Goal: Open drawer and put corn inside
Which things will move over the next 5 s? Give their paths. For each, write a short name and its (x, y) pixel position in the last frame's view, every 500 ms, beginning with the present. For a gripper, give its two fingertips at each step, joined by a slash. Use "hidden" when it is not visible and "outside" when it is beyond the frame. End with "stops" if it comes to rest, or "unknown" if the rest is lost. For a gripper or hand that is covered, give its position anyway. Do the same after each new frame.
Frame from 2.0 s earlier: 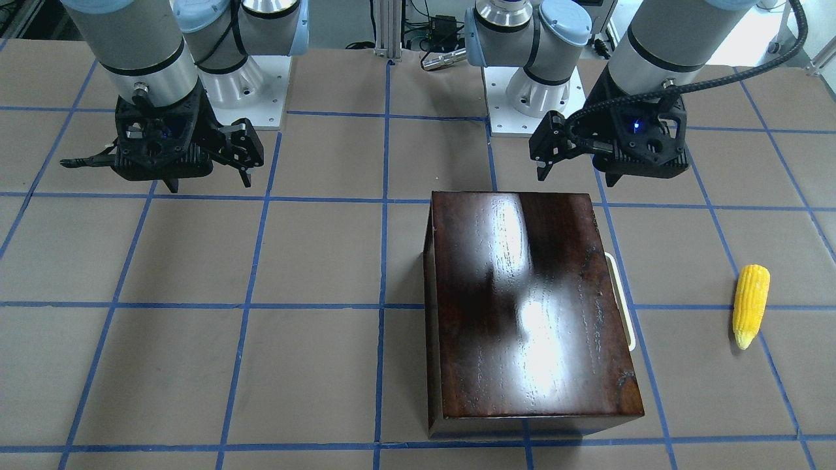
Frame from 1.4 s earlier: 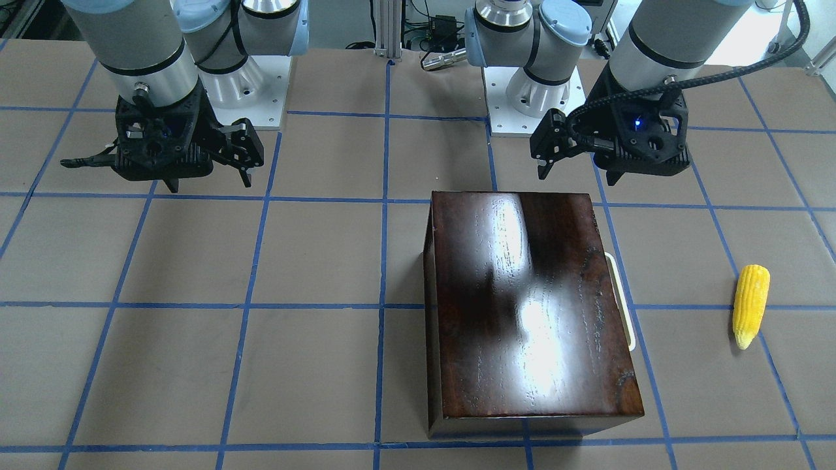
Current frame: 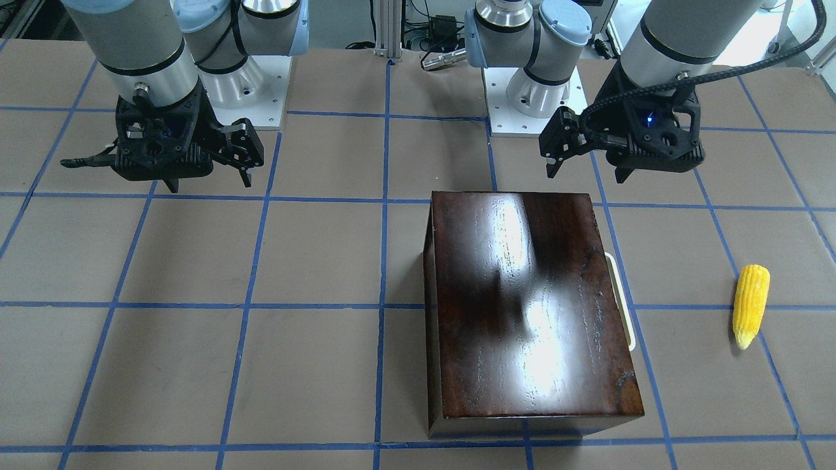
robot's left gripper: (613, 179)/(551, 174) (627, 182)/(565, 178) (675, 191)/(616, 190) (722, 204)/(666, 200) (732, 235)/(681, 228) (728, 264)/(683, 257) (706, 284)/(666, 276) (677, 296)/(641, 288) (665, 301)/(630, 292) (653, 308)/(617, 298) (650, 314)/(614, 305)

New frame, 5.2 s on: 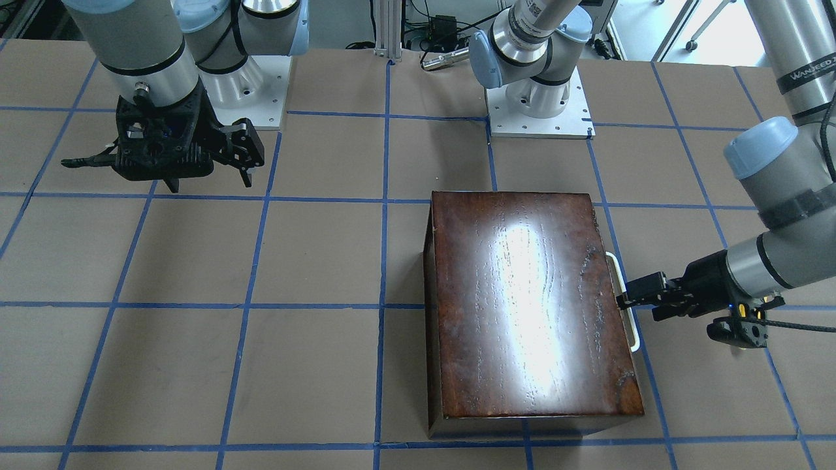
wooden drawer with white handle: (545, 308) (548, 308) (551, 308) (554, 308) (557, 308) (559, 308) (565, 308) (573, 308) (581, 308) (592, 308) (606, 308)
robot's left gripper: (650, 315)/(614, 306) (651, 316)/(615, 306) (658, 317)/(620, 308) (664, 319)/(625, 310) (667, 320)/(628, 310) (670, 320)/(631, 311) (676, 318)/(636, 308) (680, 318)/(639, 308) (692, 322)/(649, 311) (709, 320)/(666, 308) (717, 320)/(674, 307)

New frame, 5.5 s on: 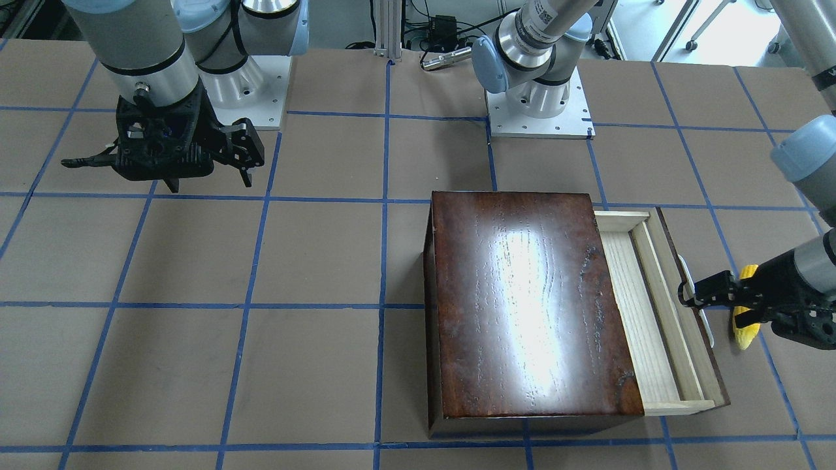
yellow corn cob: (750, 305) (750, 305) (750, 305) (750, 305) (750, 305) (750, 305) (750, 305) (762, 305) (777, 305) (791, 302) (800, 288)
robot's left gripper: (733, 323)/(688, 309) (743, 322)/(697, 308) (760, 303)/(713, 290) (810, 281)/(763, 265) (817, 290)/(771, 268) (804, 308)/(762, 282) (780, 312)/(743, 287) (767, 313)/(735, 291) (765, 309)/(748, 298) (804, 303)/(782, 293) (804, 285)/(789, 280)

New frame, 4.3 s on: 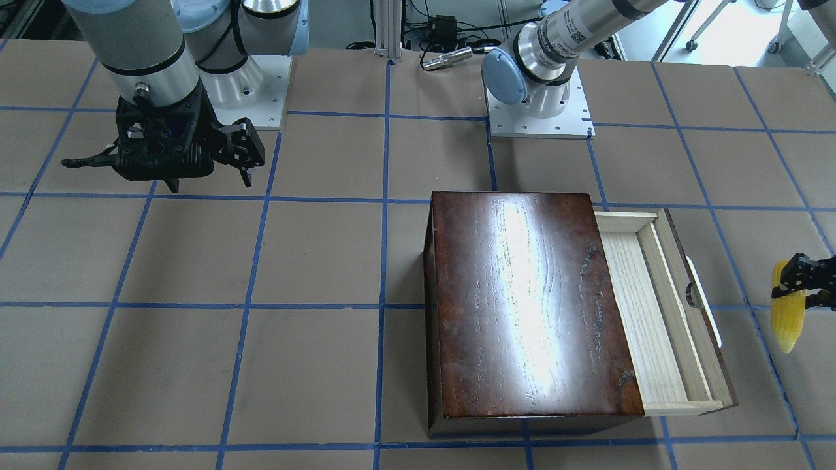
yellow corn cob: (788, 305) (797, 292) (768, 286) (714, 284) (684, 297) (668, 318) (662, 321) (656, 324) (650, 327) stops
robot's left gripper: (793, 306)/(773, 295) (810, 290)/(794, 284) (778, 277)/(761, 273) (713, 272)/(697, 271) (679, 283)/(664, 282) (670, 310)/(655, 309) (656, 324)/(643, 323) (668, 323)/(632, 320) (684, 313)/(634, 310) (685, 285)/(629, 282) (639, 259)/(576, 253)

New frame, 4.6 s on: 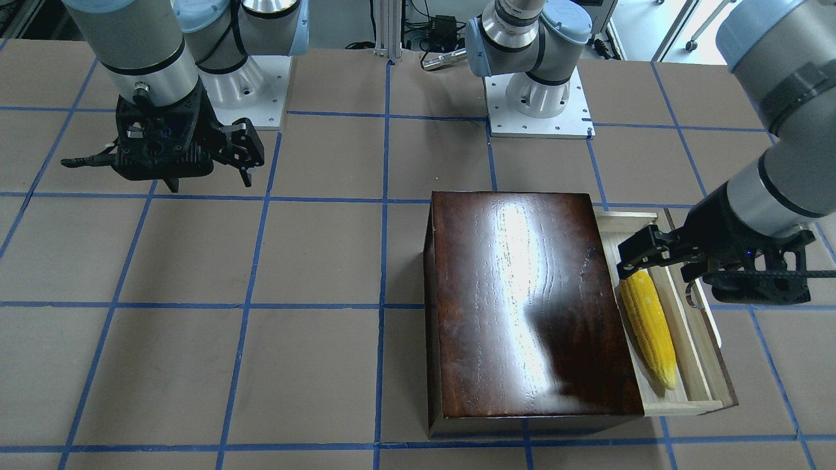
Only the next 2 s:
robot's left gripper: (679, 278)/(621, 275) (621, 253)/(557, 246) (578, 237)/(516, 228) (571, 229)/(510, 219) (573, 228)/(511, 219)

